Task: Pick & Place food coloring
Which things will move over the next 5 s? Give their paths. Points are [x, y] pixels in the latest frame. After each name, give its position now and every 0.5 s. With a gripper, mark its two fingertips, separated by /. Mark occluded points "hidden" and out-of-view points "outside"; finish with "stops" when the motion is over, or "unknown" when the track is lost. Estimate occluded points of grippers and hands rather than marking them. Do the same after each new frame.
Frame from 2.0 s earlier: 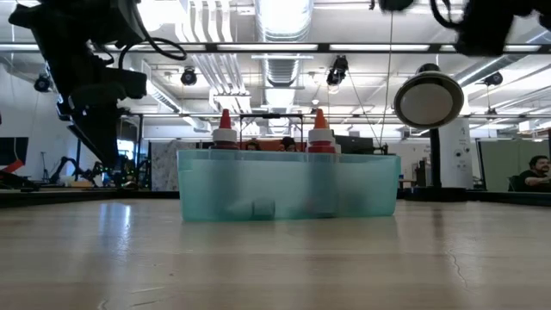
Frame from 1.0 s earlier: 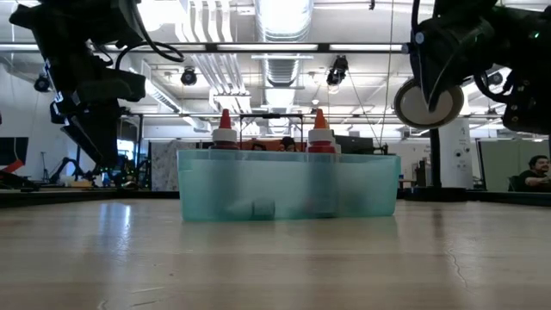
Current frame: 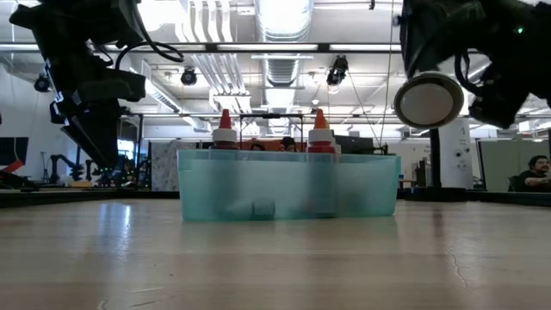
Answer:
yellow food coloring bottle: hidden hidden hidden hidden hidden hidden hidden hidden [475, 93] [378, 108] [281, 123]
robot's left gripper: [107, 164]/[116, 163] [109, 164]/[118, 162] [116, 162]/[125, 160] [120, 161]/[130, 158] [127, 158]/[137, 155] [127, 158]/[137, 155] [128, 158]/[138, 155] [129, 158]/[139, 154] [134, 156]/[144, 152] [135, 156]/[144, 153] [114, 184]/[126, 181]
robot's right gripper: outside outside outside outside outside outside outside outside [456, 55]/[455, 60] [324, 61]/[328, 65] [282, 94]/[287, 97]

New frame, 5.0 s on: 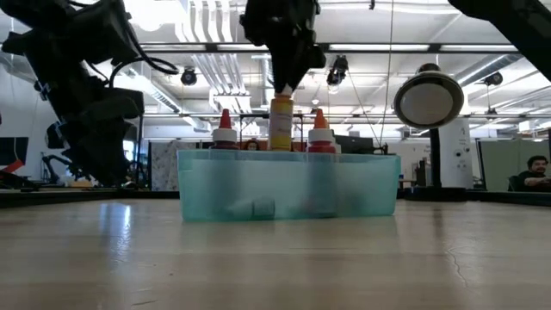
yellow food coloring bottle: [281, 123] [284, 159] [284, 170] stops
robot's left gripper: [114, 184]/[126, 181] [122, 181]/[134, 177] [122, 181]/[133, 177] [123, 181]/[134, 177] [120, 142]/[121, 123] [149, 8]/outside [131, 20]/outside [133, 61]/[127, 38] [142, 98]/[138, 76] [143, 98]/[139, 76] [147, 103]/[150, 85]
robot's right gripper: [282, 94]/[287, 97] [274, 133]/[279, 136] [279, 147]/[286, 151] [281, 84]/[290, 96] [390, 26]/[394, 38] outside outside [447, 36]/[442, 56] [445, 75]/[439, 94] [445, 93]/[439, 111] [426, 72]/[422, 92]

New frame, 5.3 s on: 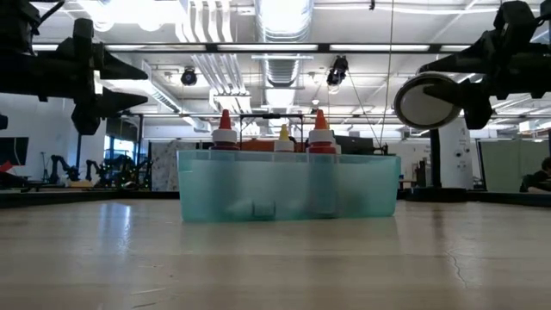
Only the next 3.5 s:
robot's right gripper: [426, 72]/[422, 92] [426, 72]/[422, 92] [425, 72]/[422, 91] [503, 29]/[465, 48] stops

